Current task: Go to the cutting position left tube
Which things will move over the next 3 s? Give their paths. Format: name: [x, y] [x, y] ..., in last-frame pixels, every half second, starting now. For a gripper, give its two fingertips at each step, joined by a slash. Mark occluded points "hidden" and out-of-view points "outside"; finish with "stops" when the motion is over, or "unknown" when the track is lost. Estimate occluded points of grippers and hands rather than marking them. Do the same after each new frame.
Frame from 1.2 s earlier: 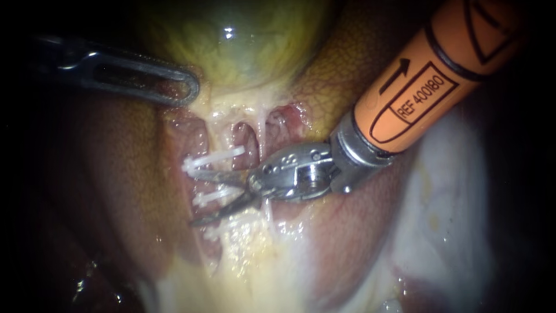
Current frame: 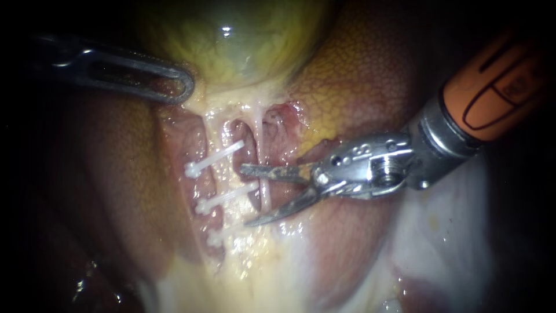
right gripper: [241, 169]/[245, 224] [245, 159]/[253, 211] [248, 150]/[258, 197] [240, 150]/[247, 191] [224, 162]/[227, 202] [194, 173]/[202, 215] [162, 177]/[190, 217]

